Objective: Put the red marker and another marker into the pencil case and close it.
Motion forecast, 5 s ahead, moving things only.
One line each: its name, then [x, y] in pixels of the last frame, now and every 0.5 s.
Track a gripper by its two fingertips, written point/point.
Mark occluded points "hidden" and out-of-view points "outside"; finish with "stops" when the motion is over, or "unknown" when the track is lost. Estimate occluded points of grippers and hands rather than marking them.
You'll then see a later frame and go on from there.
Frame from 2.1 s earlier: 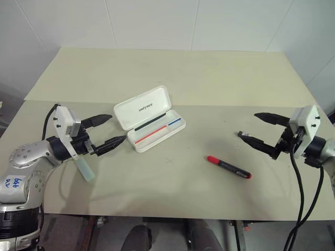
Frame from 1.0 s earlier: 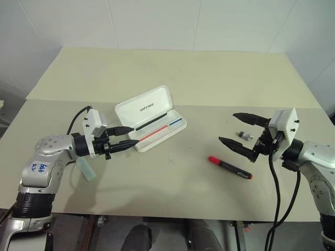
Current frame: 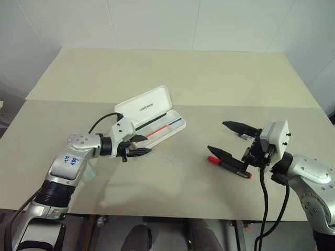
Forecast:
white pencil case: [150, 119] [151, 118] [156, 118] [164, 124] [167, 132] [171, 140] [173, 145] stops
left gripper: [148, 139]/[152, 150] [147, 143]/[150, 153] [147, 147]/[149, 151] [150, 151]/[151, 157] [153, 155]/[152, 166] [155, 159]/[152, 175] [153, 158]/[148, 177] [140, 135]/[140, 159] [134, 123]/[134, 151] [131, 124]/[130, 153] [130, 122]/[129, 151]
right gripper: [222, 123]/[207, 146] [221, 122]/[206, 147] [219, 118]/[205, 144] [219, 115]/[204, 141] [217, 114]/[203, 140] [216, 114]/[202, 140] [215, 114]/[202, 140] [231, 132]/[220, 155] [239, 149]/[231, 167] [235, 158]/[230, 170] [234, 162]/[231, 167]

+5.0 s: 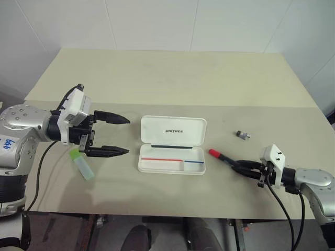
black marker with red cap: [229, 162] [232, 145] [194, 145] [173, 151] stops
pale highlighter with green cap: [83, 165] [83, 165] [83, 165] [83, 165] [83, 165] [83, 165] [83, 165] [83, 165] [83, 165] [82, 146] [81, 114]
left gripper: [130, 122]/[129, 151] [127, 126]/[127, 154] [124, 128]/[125, 156] [124, 129]/[127, 157] [126, 128]/[128, 156] [118, 134]/[125, 156] [97, 150]/[113, 160] [76, 167]/[102, 165] [76, 171]/[97, 165] [77, 154]/[94, 149] [75, 124]/[88, 122]
right gripper: [234, 162]/[231, 167] [240, 146]/[237, 152] [202, 144]/[200, 152] [180, 147]/[179, 156] [176, 142]/[175, 156] [177, 130]/[176, 151] [191, 119]/[189, 142] [205, 108]/[201, 134] [208, 106]/[203, 132] [208, 107]/[203, 132] [208, 109]/[203, 134]

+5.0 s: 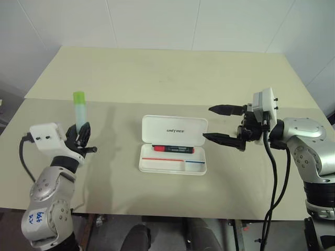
pale highlighter with green cap: [81, 114] [143, 123] [162, 157] [164, 162] [164, 164] stops
small grey eraser: hidden [244, 135] [244, 135] [244, 135] [244, 135] [244, 135] [244, 135] [244, 135] [243, 135] [241, 133] [231, 130]
left gripper: [75, 124]/[88, 122] [131, 126]/[139, 136] [152, 153]/[153, 165] [155, 156]/[154, 167] [158, 154]/[156, 168] [160, 147]/[157, 169] [160, 131]/[158, 158] [156, 101]/[157, 130] [149, 105]/[150, 135] [143, 103]/[144, 133] [127, 120]/[131, 145]
right gripper: [208, 109]/[203, 134] [214, 111]/[206, 136] [222, 111]/[211, 135] [225, 113]/[212, 137] [226, 113]/[213, 137] [227, 113]/[214, 136] [236, 114]/[224, 134] [249, 115]/[239, 130] [239, 127]/[232, 139] [238, 131]/[234, 134] [229, 127]/[226, 133]

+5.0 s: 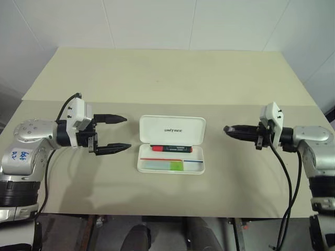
white pencil case: [173, 145] [173, 145] [173, 145] [173, 145] [173, 145] [173, 145] [173, 145] [173, 145] [175, 146] [175, 153] [174, 163]
pale highlighter with green cap: [164, 165] [164, 165] [164, 165] [164, 165] [164, 165] [164, 165] [164, 165] [164, 165] [164, 165] [165, 168] [167, 173]
small grey eraser: [231, 130] [209, 148] [192, 164] [193, 165] [193, 166] [193, 166] [193, 166] [193, 166] [193, 166] [194, 167] [195, 169]
left gripper: [127, 120]/[131, 145] [125, 126]/[130, 152] [125, 130]/[131, 156] [128, 130]/[133, 156] [128, 130]/[133, 155] [126, 130]/[132, 152] [125, 130]/[127, 137] [133, 125]/[133, 127] [146, 126]/[146, 129] [154, 138]/[154, 140] [159, 157]/[160, 159]
right gripper: [229, 127]/[226, 133] [208, 145]/[204, 152] [190, 160]/[188, 168] [192, 158]/[189, 168] [194, 148]/[191, 172] [212, 139]/[206, 163] [232, 130]/[223, 153] [230, 128]/[220, 151] [227, 131]/[217, 154] [225, 133]/[215, 156] [222, 134]/[213, 157]

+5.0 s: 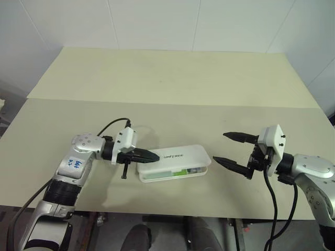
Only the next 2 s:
left gripper: [159, 157]/[160, 159] [163, 162]/[163, 164] [163, 153]/[164, 155] [120, 128]/[124, 136] [125, 117]/[133, 140]
right gripper: [222, 134]/[213, 157] [222, 134]/[211, 156] [220, 136]/[208, 157] [230, 128]/[218, 149] [253, 128]/[240, 151]

